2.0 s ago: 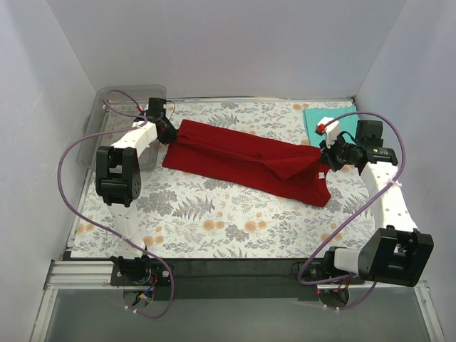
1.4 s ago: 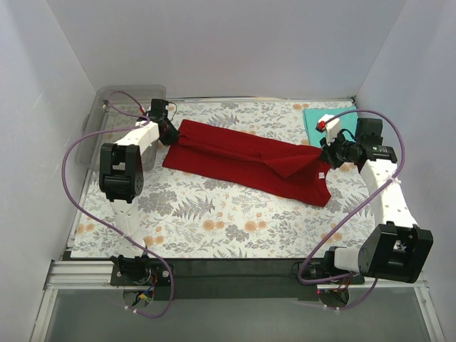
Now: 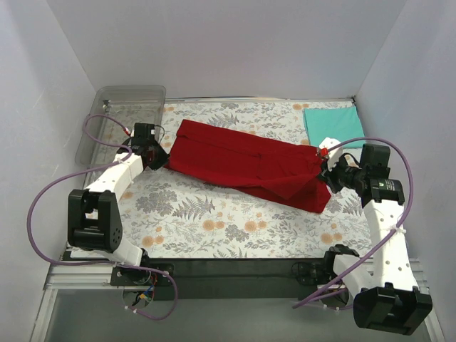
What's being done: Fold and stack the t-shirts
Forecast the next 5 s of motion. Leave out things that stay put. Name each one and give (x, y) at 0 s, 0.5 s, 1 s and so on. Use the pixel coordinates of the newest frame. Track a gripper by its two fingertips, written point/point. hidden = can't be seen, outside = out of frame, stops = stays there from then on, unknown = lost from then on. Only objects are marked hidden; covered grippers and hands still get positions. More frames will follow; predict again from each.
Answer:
robot's left gripper: (167, 161)/(167, 161) (171, 147)/(171, 147) (173, 144)/(173, 144) (174, 144)/(174, 144) (167, 154)/(167, 154) (160, 166)/(160, 166) (160, 171)/(160, 171) (165, 155)/(165, 155) (169, 153)/(169, 153) (172, 146)/(172, 146) (173, 146)/(173, 146)
robot's right gripper: (317, 175)/(317, 175) (315, 168)/(315, 168) (315, 163)/(315, 163) (316, 161)/(316, 161) (313, 170)/(313, 170) (310, 179)/(310, 179) (309, 179)/(309, 179) (309, 169)/(309, 169) (309, 163)/(309, 163) (311, 160)/(311, 160) (311, 160)/(311, 160)

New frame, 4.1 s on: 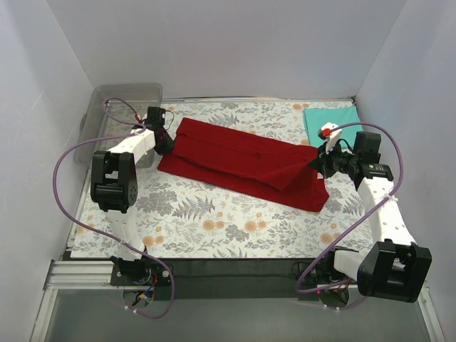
robot's left gripper: (170, 151)/(170, 151) (172, 146)/(172, 146) (173, 146)/(173, 146) (173, 146)/(173, 146) (174, 146)/(174, 146) (174, 146)/(174, 146) (174, 146)/(174, 146) (174, 146)/(174, 146) (173, 146)/(177, 144) (175, 145)/(186, 138) (169, 139)/(183, 132)
robot's right gripper: (309, 162)/(309, 162) (311, 160)/(311, 160) (312, 160)/(312, 160) (314, 157)/(314, 157) (314, 156)/(314, 156) (312, 151)/(312, 151) (313, 144)/(313, 144) (313, 146)/(313, 146) (310, 147)/(310, 147) (309, 145)/(309, 145) (309, 143)/(315, 141)

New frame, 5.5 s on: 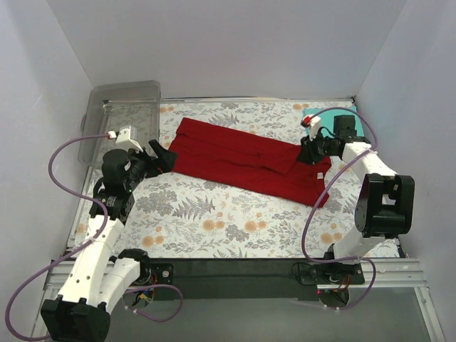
robot's left gripper: (157, 157)/(175, 153) (158, 167)/(176, 163) (159, 170)/(176, 166) (160, 170)/(177, 166) (163, 170)/(179, 165) (172, 178)/(187, 172) (161, 177)/(178, 170) (150, 173)/(169, 165) (144, 173)/(164, 165) stops
robot's right gripper: (295, 158)/(299, 155) (278, 176)/(282, 170) (282, 171)/(282, 170) (280, 150)/(280, 150) (272, 142)/(276, 137) (308, 158)/(315, 154) (255, 192)/(257, 181) (223, 185)/(223, 174) (199, 180)/(199, 169) (198, 175)/(198, 168) (199, 175)/(199, 175)

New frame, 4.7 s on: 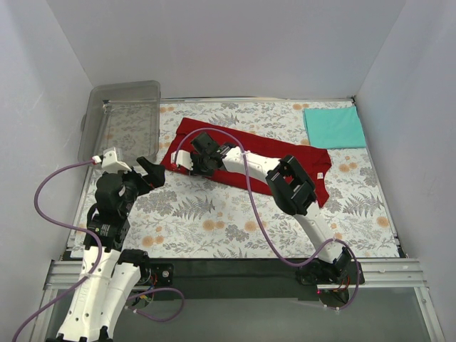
red t-shirt: (247, 162) (247, 167) (234, 200) (233, 202) (233, 202) (233, 202) (233, 202) (232, 199) (227, 191) (223, 180) (219, 171)
robot's left gripper: (141, 173)/(162, 165) (141, 173)/(162, 165) (143, 173)/(164, 165) (168, 166)/(185, 162) (239, 146)/(251, 150) (254, 157)/(265, 163) (262, 162)/(266, 165) (264, 165)/(264, 165) (243, 141)/(243, 141) (223, 127)/(223, 127) (218, 116)/(230, 111)
robot's right gripper: (199, 174)/(199, 172) (203, 186)/(203, 186) (206, 236)/(206, 236) (221, 202)/(219, 190) (302, 167)/(310, 159) (311, 166)/(319, 160) (311, 166)/(319, 160) (311, 166)/(319, 160) (311, 167)/(320, 161) (312, 167)/(320, 161) (293, 179)/(299, 169)

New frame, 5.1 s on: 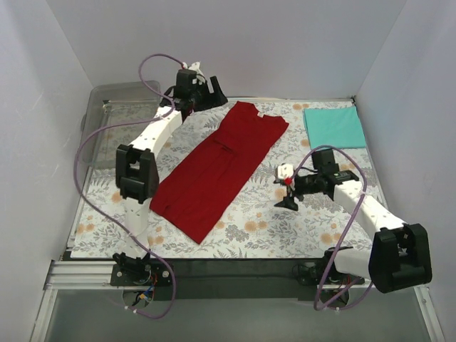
red t-shirt: (219, 171) (219, 171) (219, 171) (220, 171) (227, 177) (235, 183) (235, 183) (235, 183) (233, 182) (226, 179) (218, 177)
robot's left gripper: (212, 105)/(226, 101) (148, 135)/(171, 132) (131, 159)/(154, 153) (129, 162)/(153, 156) (146, 172)/(168, 168) (183, 174)/(199, 171) (206, 145)/(216, 141) (218, 132)/(226, 129) (223, 130)/(223, 130) (202, 131)/(202, 131) (187, 132)/(191, 129)
robot's right gripper: (273, 203)/(273, 185) (229, 229)/(220, 220) (213, 231)/(207, 225) (209, 227)/(209, 227) (237, 239)/(237, 239) (270, 243)/(260, 232) (279, 181)/(284, 169) (291, 166)/(299, 158) (294, 166)/(302, 159) stops

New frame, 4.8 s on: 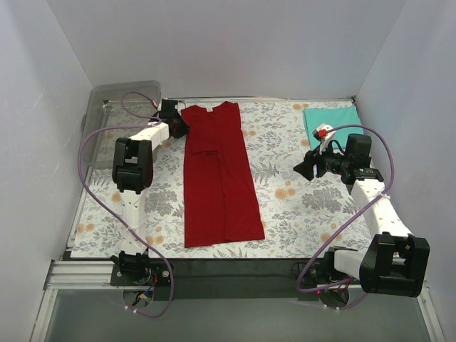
robot's left gripper: (188, 132)/(188, 132) (188, 125)/(199, 118) (185, 149)/(199, 162) (190, 191)/(197, 212) (190, 203)/(195, 224) (203, 226)/(202, 240) (205, 241)/(203, 253) (205, 238)/(205, 249) (209, 239)/(209, 242) (209, 239)/(209, 239) (215, 222)/(215, 222)
robot's right gripper: (294, 166)/(303, 159) (289, 176)/(296, 163) (264, 226)/(256, 209) (255, 245)/(248, 232) (248, 238)/(246, 235) (247, 233)/(247, 233) (250, 232)/(250, 232) (252, 231)/(252, 231) (254, 229)/(254, 229) (254, 229)/(254, 229) (247, 211)/(247, 211)

